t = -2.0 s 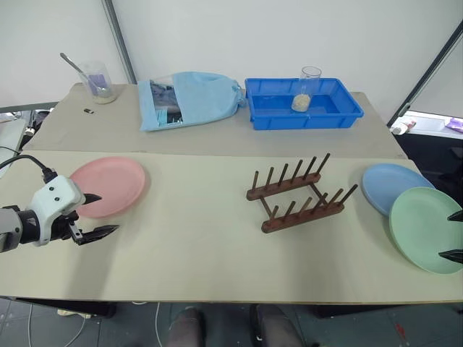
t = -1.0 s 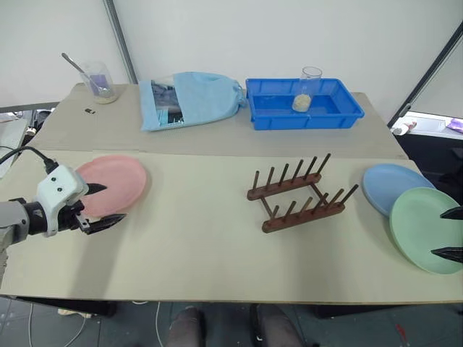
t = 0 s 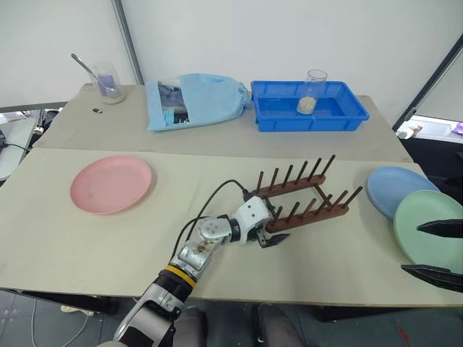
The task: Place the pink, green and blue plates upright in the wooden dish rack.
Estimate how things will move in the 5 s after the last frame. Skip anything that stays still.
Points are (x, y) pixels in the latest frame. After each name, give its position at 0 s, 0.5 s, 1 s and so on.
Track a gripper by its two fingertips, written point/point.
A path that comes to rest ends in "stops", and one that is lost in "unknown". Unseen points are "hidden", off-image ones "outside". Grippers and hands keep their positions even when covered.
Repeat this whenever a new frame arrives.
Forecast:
wooden dish rack: (305, 199) (307, 202) (326, 205) (319, 204) (319, 205) (318, 199) (316, 191) stops
pink plate: (111, 184) (114, 183) (114, 183) (111, 185) (111, 185) (112, 185) (109, 187) (113, 185) (110, 185) (119, 179) (163, 158)
left gripper: (276, 210)/(290, 234) (275, 220)/(281, 232) (291, 219)/(296, 229) (256, 213)/(258, 239) (282, 239)/(284, 241) (274, 223)/(276, 227) (262, 212)/(264, 216) (148, 180)/(178, 189) (46, 192)/(82, 183) (100, 197)/(105, 193) (138, 173)/(142, 173)
right gripper: (417, 228)/(401, 266) (409, 228)/(391, 265) (398, 249)/(378, 287) (383, 248)/(364, 280) (344, 235)/(342, 238) (341, 229)/(339, 233) (341, 226)/(339, 230) (306, 190)/(296, 224) (275, 169)/(268, 204) (262, 162)/(258, 195) (239, 157)/(239, 180)

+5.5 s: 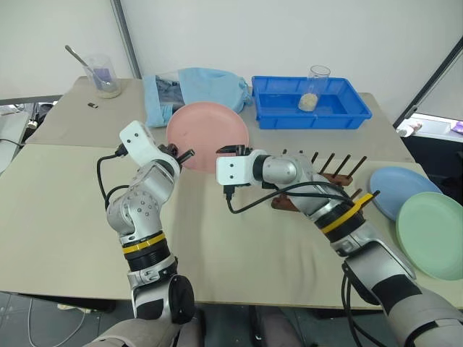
pink plate: (208, 137) (212, 125) (216, 110) (367, 69) (391, 134) (384, 151) (377, 163) (375, 168) stops
green plate: (439, 236) (435, 233) (430, 229) (440, 236) (437, 233) (437, 233) (438, 233) (439, 234) (434, 231) (439, 234) (457, 205)
blue plate: (409, 197) (405, 195) (399, 192) (409, 197) (407, 196) (408, 196) (408, 196) (410, 197) (404, 194) (410, 197) (408, 196)
left gripper: (176, 148)/(180, 153) (162, 149)/(175, 154) (143, 150)/(167, 155) (239, 159)/(251, 199) (265, 171)/(270, 214) (266, 172)/(272, 215) (269, 174)/(274, 217) (274, 187)/(274, 232) (281, 213)/(273, 259) (283, 213)/(276, 259) (280, 209)/(275, 254)
right gripper: (216, 152)/(219, 166) (217, 145)/(219, 150) (220, 135)/(221, 139) (366, 85)/(370, 84) (396, 137)/(401, 135) (395, 138)/(399, 136) (393, 131)/(398, 129) (422, 157)/(416, 160) (424, 241)/(396, 249) (407, 233)/(398, 239) (427, 216)/(422, 220)

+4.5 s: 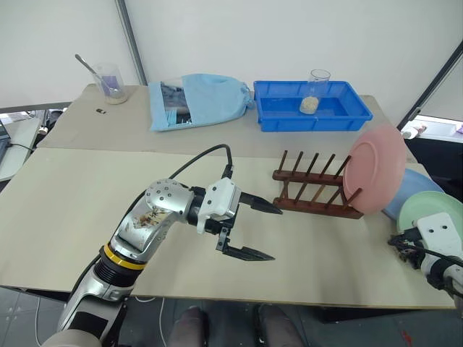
green plate: (439, 234) (457, 205) (427, 25) (352, 113) (351, 140) (345, 149) (340, 158) (338, 160) (336, 162) stops
blue plate: (410, 197) (408, 196) (408, 195) (415, 199) (412, 197) (412, 197) (412, 197) (410, 196) (409, 195) (417, 156) (427, 89)
left gripper: (283, 213)/(276, 259) (280, 209)/(275, 254) (258, 188)/(258, 228) (250, 188)/(253, 228) (255, 179)/(259, 220) (255, 176)/(259, 217) (254, 173)/(259, 214) (261, 186)/(263, 230) (269, 199)/(267, 246) (264, 196)/(265, 241) (251, 188)/(255, 229)
right gripper: (407, 233)/(398, 239) (427, 216)/(422, 220) (398, 65)/(404, 62) (358, 114)/(363, 111) (360, 133)/(365, 132) (352, 130)/(362, 128) (344, 124)/(361, 121) (389, 159)/(386, 170) (434, 195)/(412, 219) (420, 171)/(403, 189) (414, 115)/(408, 124)

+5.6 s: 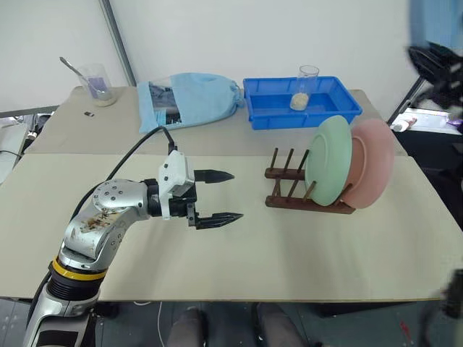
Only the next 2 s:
wooden dish rack: (313, 186) (324, 189) (320, 188) stops
pink plate: (365, 163) (378, 169) (374, 167) stops
green plate: (328, 160) (342, 165) stops
blue plate: (440, 9) (320, 108) (310, 137) (306, 151) (305, 160)
right gripper: (407, 49)/(413, 47) (323, 111)/(328, 109) (311, 134)/(316, 133) (308, 127)/(323, 126) (312, 109)/(340, 110)

